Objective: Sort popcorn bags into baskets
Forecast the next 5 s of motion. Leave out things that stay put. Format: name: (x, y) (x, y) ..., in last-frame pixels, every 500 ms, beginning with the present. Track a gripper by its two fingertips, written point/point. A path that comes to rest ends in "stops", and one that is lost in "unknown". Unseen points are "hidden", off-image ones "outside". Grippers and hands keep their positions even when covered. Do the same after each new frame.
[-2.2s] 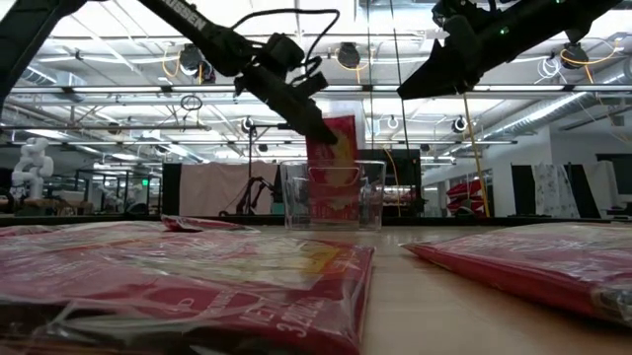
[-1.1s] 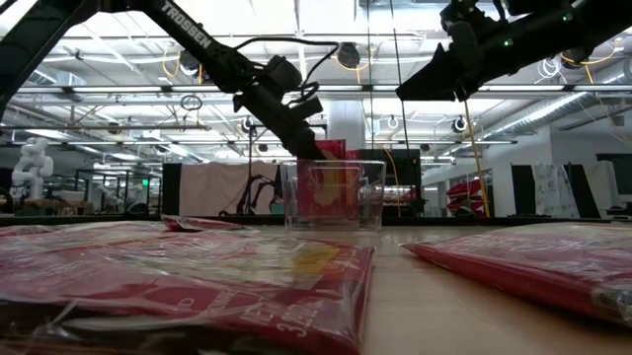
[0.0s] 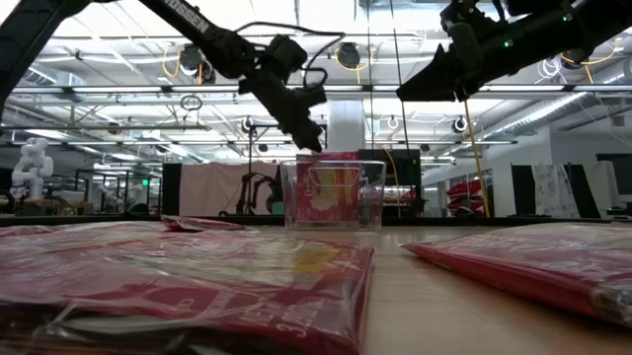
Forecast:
red popcorn bag: (320, 190) (320, 190) (320, 190) (320, 190) (332, 181) (333, 182) (330, 186) stops
robot's left gripper: (316, 142)/(321, 148) (293, 147)/(298, 146) (295, 153)/(302, 153) (302, 162)/(305, 162) (318, 148)/(318, 148) (315, 152)/(316, 152) (307, 159)/(311, 159) (291, 141)/(299, 141) (293, 96)/(294, 89) (295, 64)/(296, 56) (288, 61)/(289, 51)
robot's right gripper: (398, 92)/(401, 97) (398, 93)/(401, 97) (398, 94)/(401, 98) (397, 90)/(400, 95) (398, 91)/(401, 96) (398, 91)/(401, 95) (398, 91)/(401, 95) (398, 92)/(401, 97) (452, 99)/(449, 106) (528, 193)/(517, 198) (538, 229)/(511, 232)

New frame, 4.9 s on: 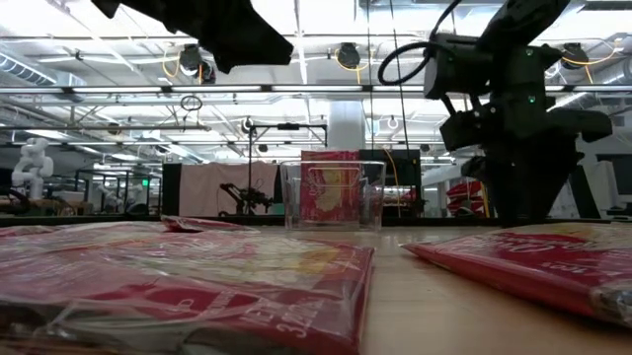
red popcorn bag: hidden hidden hidden (512, 200) (440, 181) (367, 163) (338, 92) (309, 22) (272, 2) hidden hidden
robot's left gripper: (289, 60)/(291, 50) (283, 73)/(284, 64) (283, 73)/(284, 64) (288, 72)/(289, 61) (331, 86)/(344, 47) (360, 107)/(379, 77) (359, 90)/(361, 87) outside outside outside outside
robot's right gripper: (535, 224)/(511, 227) (538, 236)/(517, 238) (512, 227)/(511, 227) (419, 135)/(419, 135) (375, 101)/(375, 101) (360, 86)/(360, 86) (375, 61)/(376, 64) (402, 24)/(403, 44) (359, 1)/(359, 23) outside outside

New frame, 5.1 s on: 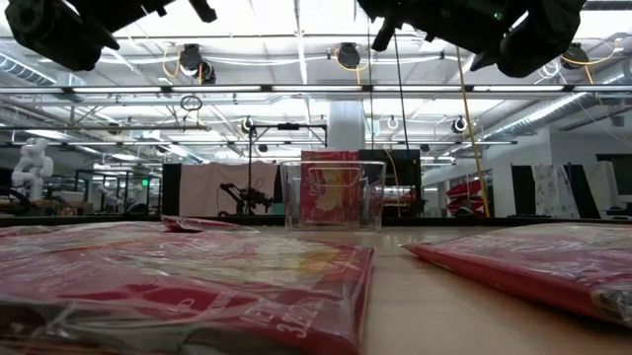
red popcorn bag: hidden (325, 30) (324, 91) (334, 147) (340, 171) (340, 177) (340, 183) (338, 187) (335, 190) stops
robot's left gripper: outside (240, 22)/(248, 2) (235, 53)/(241, 37) (234, 56)/(238, 45) (235, 56)/(238, 46) (235, 56)/(238, 46) (235, 56)/(238, 46) (234, 58)/(238, 48) (228, 78)/(232, 70) (203, 150)/(204, 149) (192, 207)/(185, 223)
robot's right gripper: outside (361, 9)/(361, 9) (347, 63)/(347, 63) (348, 124)/(348, 124) (349, 137)/(349, 137) (350, 145)/(350, 145) (349, 150)/(349, 150) (342, 143)/(343, 142) (331, 103)/(333, 104) (318, 64)/(317, 69) (336, 86)/(336, 92)

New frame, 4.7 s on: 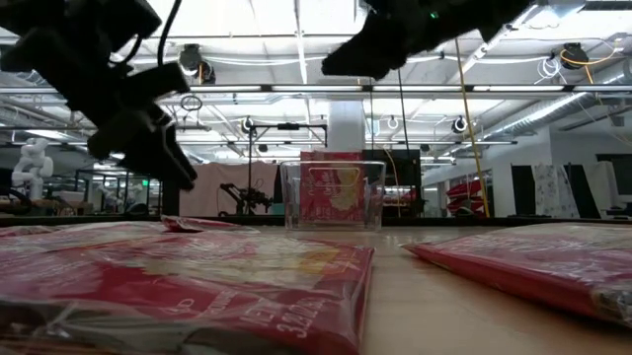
red popcorn bag: (207, 226) (209, 226) (230, 219) (261, 196) (283, 177) (294, 166) (304, 163) (316, 110) (331, 53) (325, 18) (315, 9)
robot's left gripper: (197, 177)/(192, 187) (191, 223)/(184, 239) (201, 225)/(201, 225) (239, 159)/(239, 159) (255, 111)/(255, 111) (257, 95)/(257, 95) (265, 87)/(264, 87) (245, 65)/(243, 49) (215, 74)/(222, 55) (240, 17)/outside (255, 8)/outside
robot's right gripper: (324, 66)/(324, 71) (336, 87)/(336, 93) (335, 94)/(338, 102) (334, 118)/(343, 136) (358, 136)/(371, 178) (363, 173)/(363, 169) (334, 166)/(330, 159) (337, 109)/(336, 106) (350, 54)/(349, 52) (345, 15)/(345, 13) (327, 5)/(327, 2)

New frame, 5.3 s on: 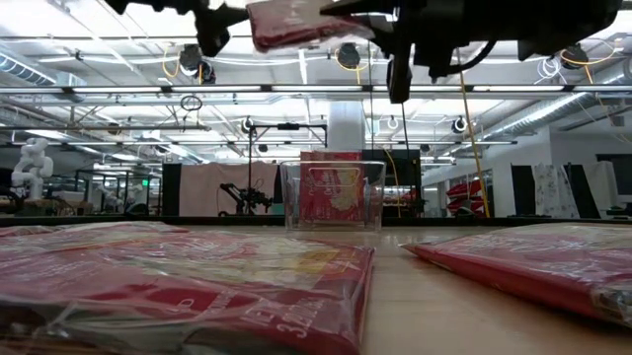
red popcorn bag: (310, 23) (308, 55) (305, 58) (301, 61) (306, 79) (311, 97) (320, 127) (326, 156) (327, 177) (326, 184) (325, 185)
robot's left gripper: (254, 16)/outside (278, 47)/(270, 10) (274, 45)/(271, 34) (270, 38)/(270, 35) (267, 26)/(266, 23) (286, 60)/(286, 59) (311, 94)/(311, 94) (319, 124)/(319, 124) (321, 150)/(321, 151) (317, 151)/(318, 153) (302, 131)/(308, 140)
robot's right gripper: (323, 18)/(322, 16) (322, 47)/(321, 45) (322, 55)/(322, 53) (330, 73)/(326, 50) (353, 84)/(352, 62) (358, 79)/(362, 78) (362, 82)/(365, 81) (367, 98)/(369, 96) (368, 99)/(370, 97) (367, 99)/(370, 97) (370, 105)/(373, 101)

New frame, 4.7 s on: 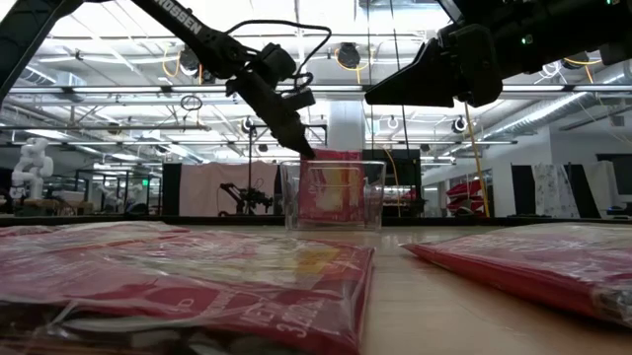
red popcorn bag: (548, 264) (548, 264) (548, 264) (547, 265) (545, 267) (543, 269) (530, 256) (515, 239) (433, 155) (370, 82) (359, 83)
red popcorn bag: (188, 288) (188, 288) (188, 288) (188, 288) (188, 288) (188, 288) (179, 283) (167, 277) (153, 258) (163, 290) (163, 290)
robot's left gripper: (311, 152)/(314, 156) (294, 112)/(303, 117) (275, 95)/(280, 91) (268, 73)/(272, 61) (254, 71)/(256, 52) (258, 71)/(262, 52) (260, 67)/(263, 47) (260, 68)/(263, 48) (263, 67)/(266, 52) (274, 75)/(281, 66) (275, 80)/(281, 70)
robot's right gripper: (367, 99)/(370, 97) (369, 105)/(373, 101) (383, 129)/(385, 134) (464, 125)/(462, 152) (547, 178)/(555, 203) (530, 225)/(543, 253) (536, 228)/(547, 262) (476, 215)/(476, 216) (387, 66)/(387, 66) (378, 21)/(378, 21) (376, 21)/(376, 21)

